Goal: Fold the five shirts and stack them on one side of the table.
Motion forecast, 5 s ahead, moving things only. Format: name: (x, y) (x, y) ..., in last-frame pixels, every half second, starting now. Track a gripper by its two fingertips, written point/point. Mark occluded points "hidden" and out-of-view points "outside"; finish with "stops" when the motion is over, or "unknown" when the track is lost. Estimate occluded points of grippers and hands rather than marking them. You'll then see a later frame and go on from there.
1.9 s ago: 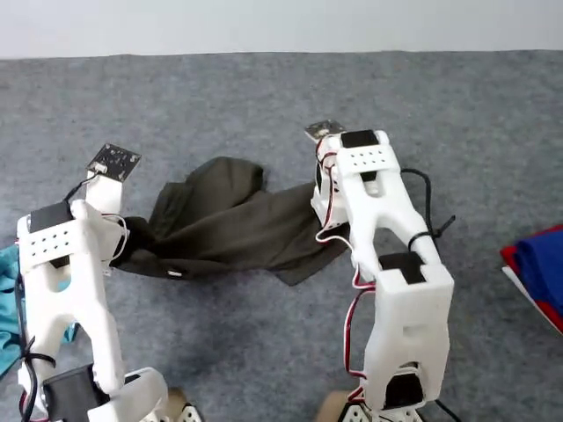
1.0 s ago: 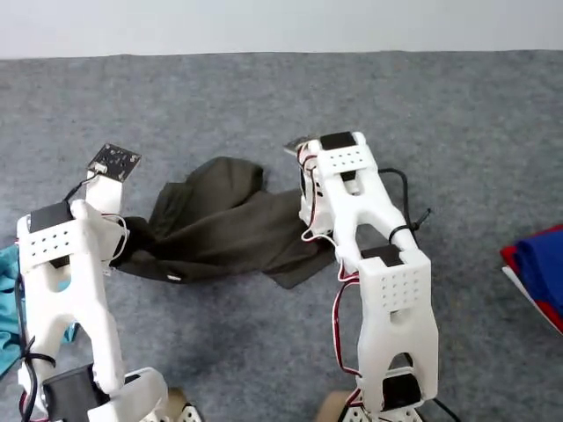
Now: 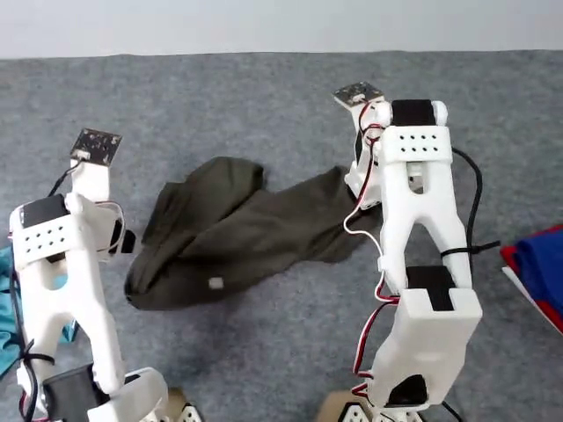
dark olive T-shirt: (244, 230) (246, 232) (247, 234) (249, 236) (251, 228) (257, 207) (266, 230) (276, 253) (289, 293) (293, 264) (280, 234)
left gripper: (131, 244)/(107, 240) (153, 267)/(133, 261) (175, 289)/(159, 282) (192, 307)/(182, 301) (172, 276)/(166, 273) (154, 201)/(145, 196) (115, 187)/(100, 186) (76, 173)/(56, 176) (67, 237)/(46, 237) (76, 191)/(61, 193) (106, 148)/(95, 148)
right gripper: (366, 207)/(372, 205) (366, 207)/(372, 205) (366, 207)/(372, 205) (366, 207)/(372, 205) (366, 207)/(372, 205) (392, 175)/(400, 171) (464, 178)/(474, 177) (536, 181)/(547, 183) (555, 222)/(561, 228) (552, 172)/(561, 174) (497, 118)/(507, 117)

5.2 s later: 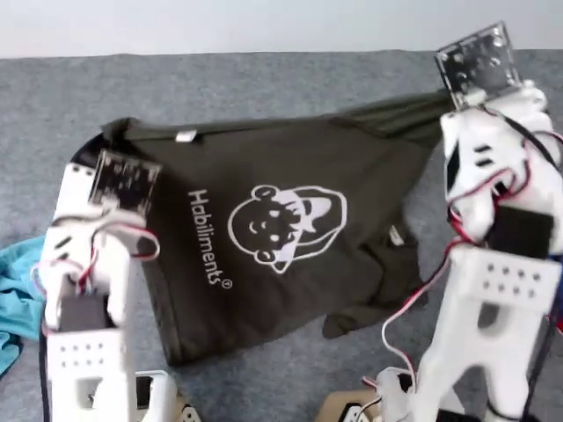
dark olive T-shirt: (274, 224) (273, 194) (272, 163) (271, 142) (274, 154) (279, 182) (281, 198) (280, 204) (279, 210) stops
left gripper: (120, 134)/(110, 134) (138, 90)/(130, 88) (145, 55)/(137, 52) (145, 35)/(137, 33) (144, 65)/(137, 62) (142, 121)/(136, 117) (142, 155)/(136, 151) (141, 170)/(134, 166) (140, 185)/(134, 181) (150, 197)/(136, 190) (144, 183)/(131, 175)
right gripper: (471, 99)/(480, 97) (431, 62)/(440, 59) (404, 27)/(413, 24) (393, 9)/(401, 6) (391, 33)/(399, 30) (393, 81)/(400, 76) (395, 124)/(401, 119) (398, 164)/(404, 158) (393, 228)/(400, 224) (384, 256)/(397, 249) (389, 232)/(407, 221)

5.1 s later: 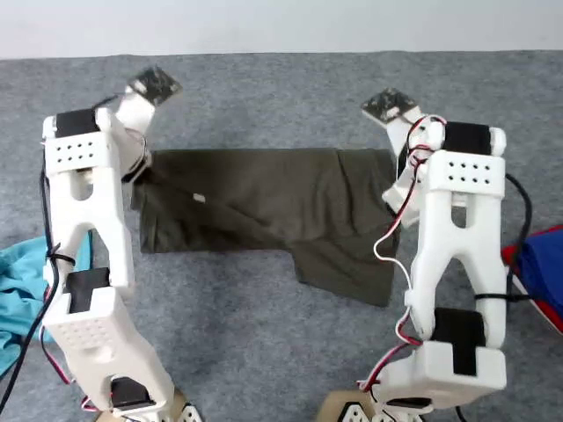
left gripper: (142, 178)/(129, 171) (142, 166)/(126, 160) (155, 165)/(135, 160) (170, 189)/(155, 184) (159, 178)/(151, 175) (155, 197)/(149, 195) (142, 226)/(136, 223) (134, 241)/(128, 237) (122, 203)/(109, 193) (130, 178)/(108, 171) (149, 187)/(130, 183)
right gripper: (391, 225)/(410, 213) (376, 212)/(397, 201) (365, 202)/(386, 192) (371, 209)/(392, 199) (373, 212)/(393, 202) (373, 213)/(393, 202) (373, 213)/(393, 202) (373, 216)/(393, 206) (372, 201)/(393, 192) (373, 194)/(394, 188) (391, 197)/(410, 192)

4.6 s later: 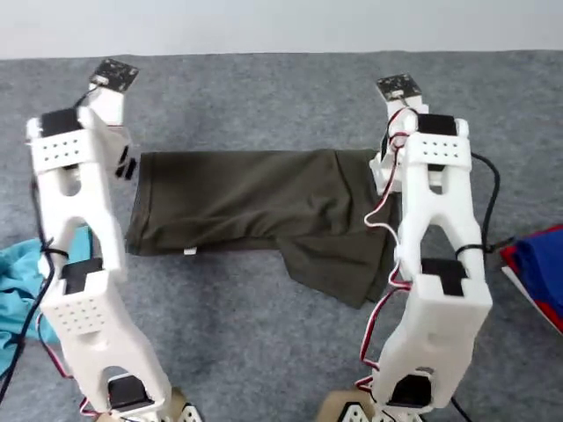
left gripper: (132, 174)/(109, 169) (153, 191)/(135, 186) (144, 190)/(133, 187) (148, 191)/(142, 189) (149, 188)/(128, 188) (161, 194)/(141, 190) (156, 186)/(147, 183) (160, 184)/(148, 181) (151, 173)/(134, 169) (130, 153)/(111, 151) (106, 147)/(86, 148)
right gripper: (374, 193)/(395, 188) (395, 198)/(413, 193) (401, 196)/(414, 192) (401, 196)/(414, 192) (401, 196)/(414, 192) (401, 196)/(414, 192) (401, 196)/(414, 192) (399, 198)/(414, 193) (392, 197)/(408, 192) (381, 192)/(399, 188) (369, 191)/(389, 189)

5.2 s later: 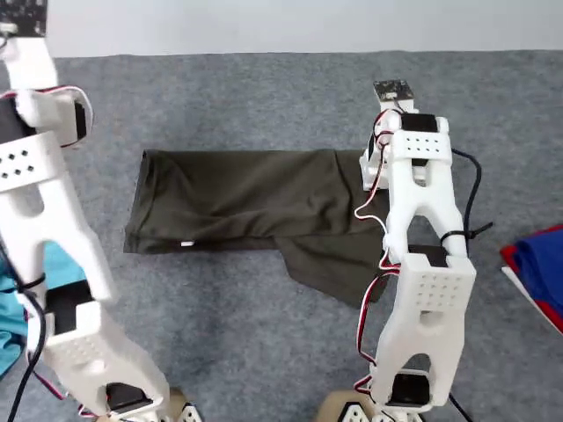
left gripper: (95, 153)/(75, 155) (77, 157)/(56, 161) (73, 158)/(53, 163) (73, 158)/(53, 163) (69, 161)/(49, 165) (62, 164)/(41, 169) (69, 216)/(47, 216) (53, 243)/(31, 244) (40, 247)/(18, 251) (42, 246)/(20, 249) (49, 243)/(27, 244)
right gripper: (364, 193)/(384, 193) (356, 193)/(372, 190) (373, 180)/(381, 178) (386, 177)/(393, 176) (381, 188)/(390, 187) (367, 200)/(380, 198) (332, 240)/(347, 236) (329, 269)/(343, 264) (341, 266)/(355, 260) (329, 245)/(345, 237) (308, 229)/(325, 219)

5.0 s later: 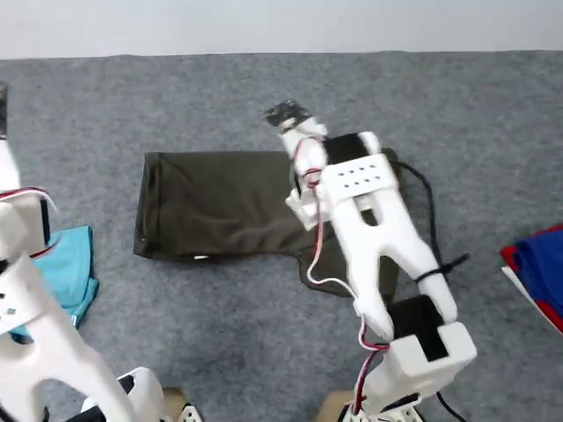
left gripper: (49, 243)/(27, 244) (29, 250)/(9, 255) (17, 257)/(2, 263) (15, 258)/(1, 265) (53, 248)/(35, 250) (100, 236)/(78, 232) (148, 223)/(121, 215) (211, 236)/(190, 222) (312, 259)/(301, 242) (370, 289)/(364, 269) (373, 301)/(367, 278)
right gripper: (308, 229)/(325, 219) (261, 232)/(276, 220) (190, 243)/(200, 228) (145, 267)/(151, 253) (189, 237)/(200, 224) (251, 194)/(267, 182) (313, 152)/(334, 141) (376, 190)/(400, 181) (463, 221)/(489, 217) (474, 241)/(495, 233) (472, 243)/(492, 235)

